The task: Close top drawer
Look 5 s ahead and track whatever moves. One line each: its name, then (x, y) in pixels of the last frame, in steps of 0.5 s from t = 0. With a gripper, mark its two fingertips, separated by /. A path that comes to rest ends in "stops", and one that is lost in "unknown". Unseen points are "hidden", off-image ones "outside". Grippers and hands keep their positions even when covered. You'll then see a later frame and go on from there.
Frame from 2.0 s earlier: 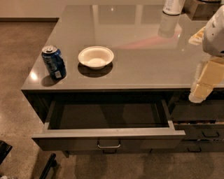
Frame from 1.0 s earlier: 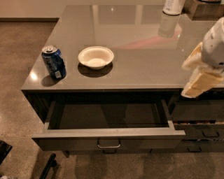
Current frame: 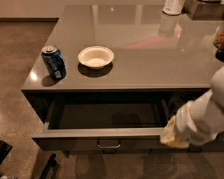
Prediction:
dark gray drawer with metal handle: (109, 125) (109, 125) (109, 125) (109, 125) (109, 125) (109, 125) (109, 125) (109, 124) (109, 122) (109, 120) (109, 117)
white gripper with yellow fingers: (165, 143)/(162, 138) (163, 150)/(161, 146) (163, 153)/(162, 149) (161, 164)/(160, 159) (157, 163)/(156, 159) (153, 159)/(152, 155) (149, 153)/(149, 149) (143, 145)/(144, 141) (140, 138)/(141, 135) (138, 132)/(139, 128) (137, 125)/(138, 122)

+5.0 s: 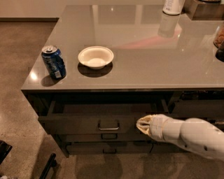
dark gray drawer with metal handle: (109, 117) (108, 115) (108, 114) (108, 114) (108, 114) (108, 114) (108, 114) stops
white gripper with yellow fingers: (137, 125)/(138, 122) (137, 121)/(138, 118) (144, 119)/(145, 115) (148, 118)/(149, 115) (150, 119)/(151, 116) (148, 120)/(148, 117) (145, 121)/(145, 117) (141, 119)/(142, 116) (140, 118)/(140, 115) (139, 121)/(140, 118) (140, 128)/(140, 124)

